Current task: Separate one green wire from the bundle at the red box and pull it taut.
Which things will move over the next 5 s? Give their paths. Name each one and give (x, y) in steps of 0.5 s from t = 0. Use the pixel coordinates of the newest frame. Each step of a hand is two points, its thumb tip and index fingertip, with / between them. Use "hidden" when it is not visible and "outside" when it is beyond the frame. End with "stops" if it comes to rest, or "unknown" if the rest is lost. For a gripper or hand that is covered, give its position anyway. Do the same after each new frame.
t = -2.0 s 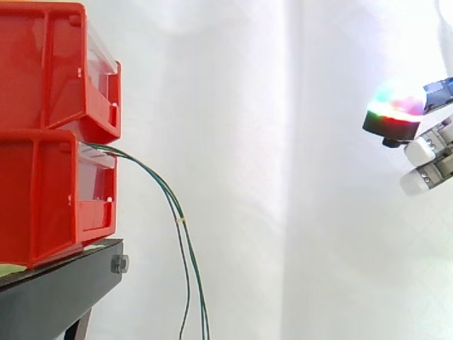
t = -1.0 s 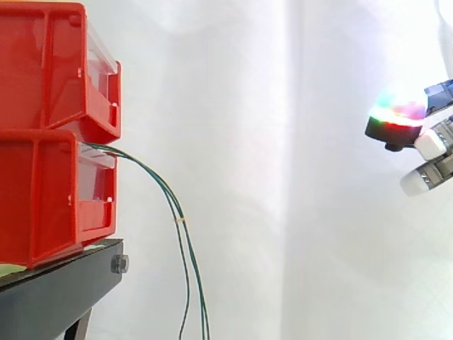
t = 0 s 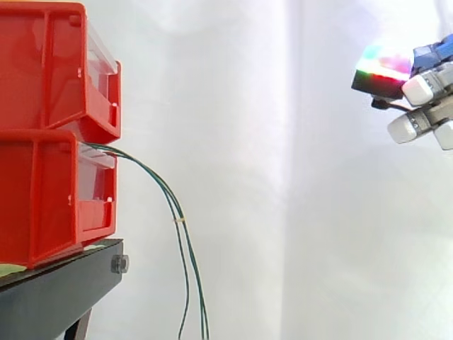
five-fingered robot hand: (452, 0)/(380, 62) (443, 0)/(360, 70) (432, 0)/(340, 78) (411, 0)/(321, 89) (398, 15)/(316, 112) (375, 61)/(298, 150) (348, 102)/(270, 184) (324, 167)/(248, 242) (310, 184)/(231, 248) (279, 201)/(202, 260) (252, 212)/(171, 274)

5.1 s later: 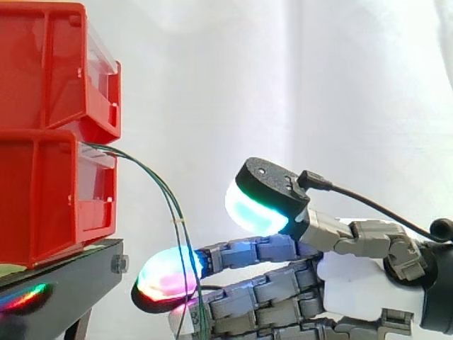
green wire: (180, 211) (180, 211) (187, 209) (204, 203) (216, 198) (215, 198) (213, 198) (222, 192) (249, 173) (264, 152) (263, 152)
green wire: (178, 211) (178, 211) (185, 210) (202, 204) (214, 199) (214, 199) (212, 199) (220, 194) (247, 174) (260, 155) (253, 158)
green wire with tape tag: (174, 215) (174, 215) (182, 212) (201, 205) (213, 199) (209, 199) (204, 199) (209, 196) (216, 193) (191, 204) (191, 206)
five-fingered robot hand: (248, 211)/(164, 275) (245, 215)/(161, 269) (245, 216)/(174, 257) (241, 211)/(191, 240) (237, 193)/(198, 225) (230, 178)/(190, 216) (218, 182)/(182, 212) (225, 178)/(186, 201) (245, 149)/(204, 174) (249, 110)/(220, 154) (252, 126)/(220, 156)

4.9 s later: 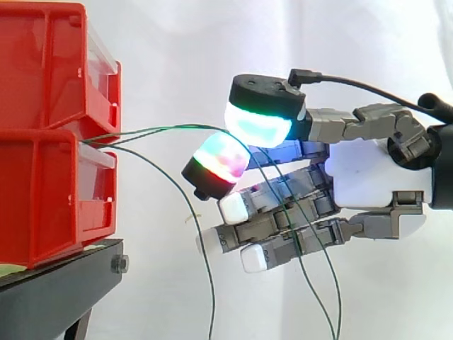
green wire: (264, 152) (261, 154) (257, 152) (254, 153) (260, 158) (263, 158) (265, 160) (267, 161) (267, 163) (268, 165) (269, 167)
green wire: (253, 157) (251, 159) (249, 157) (223, 176) (185, 208) (181, 208) (182, 209) (182, 209) (180, 210) (177, 211) (176, 212)
green wire with tape tag: (191, 205) (190, 206) (188, 206) (187, 207) (184, 209) (180, 210) (181, 210) (181, 211) (179, 212) (176, 213) (175, 213)
five-fingered robot hand: (251, 127)/(221, 156) (255, 124)/(219, 157) (265, 141)/(219, 158) (266, 150)/(224, 163) (258, 131)/(231, 166) (252, 118)/(232, 163) (252, 133)/(235, 166) (250, 129)/(236, 167) (252, 134)/(237, 169) (253, 138)/(238, 171) (255, 141)/(239, 174)

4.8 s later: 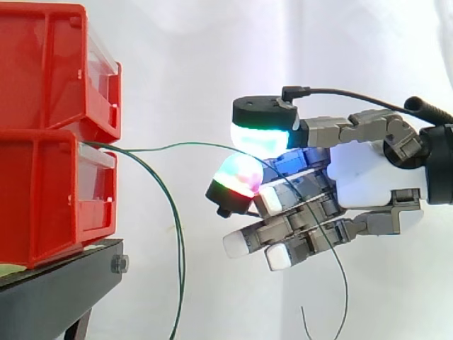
green wire: (269, 166) (268, 168) (264, 165) (265, 164) (263, 176) (256, 195) (248, 213) stops
five-fingered robot hand: (253, 141)/(239, 173) (258, 140)/(241, 176) (261, 141)/(242, 176) (263, 143)/(243, 175) (270, 160)/(250, 192) (282, 188)/(260, 218) (294, 215)/(270, 244) stops

